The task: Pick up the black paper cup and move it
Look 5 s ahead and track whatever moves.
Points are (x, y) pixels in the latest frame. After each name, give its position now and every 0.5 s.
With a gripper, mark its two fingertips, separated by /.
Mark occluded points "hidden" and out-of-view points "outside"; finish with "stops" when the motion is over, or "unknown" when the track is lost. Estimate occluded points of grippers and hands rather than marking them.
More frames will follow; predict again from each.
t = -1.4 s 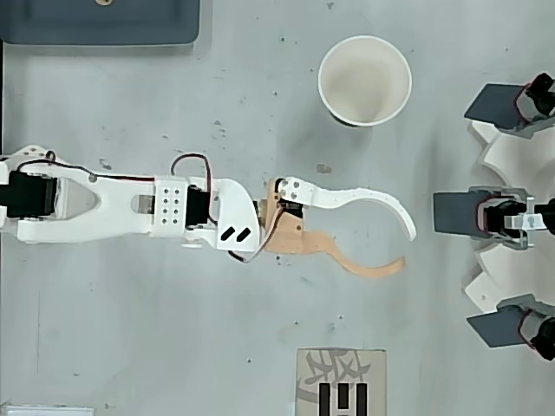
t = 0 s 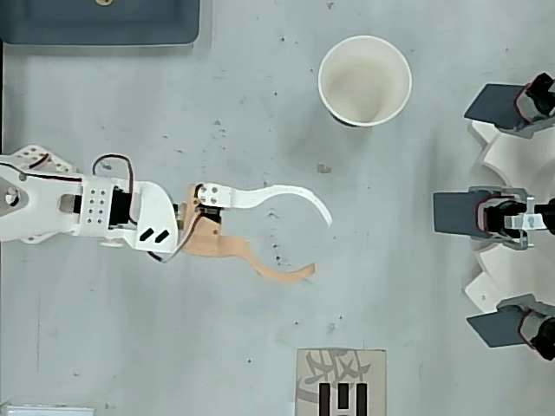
gripper: (294, 236)/(295, 225) (266, 232)/(270, 203) (254, 223)/(259, 170) (254, 183)/(249, 118) (294, 163)/(285, 99) (334, 134)/(321, 71) (354, 118)/(339, 57) (367, 107)/(351, 47) (367, 99)/(351, 47) (369, 99)/(361, 71) (367, 100)/(363, 89)

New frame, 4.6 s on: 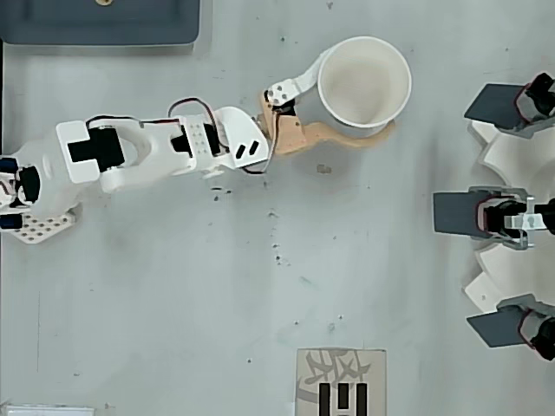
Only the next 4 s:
black paper cup with white interior: (362, 86) (351, 92) (340, 98) (328, 113) (306, 139) (291, 172) (306, 198) (344, 207) (366, 212)
gripper: (368, 100)/(361, 76) (366, 100)/(363, 91) (352, 103)/(349, 93) (336, 117)/(333, 107) (313, 145)/(311, 134) (298, 176)/(298, 166) (309, 202)/(309, 191) (352, 211)/(352, 200) (378, 216)/(379, 205)

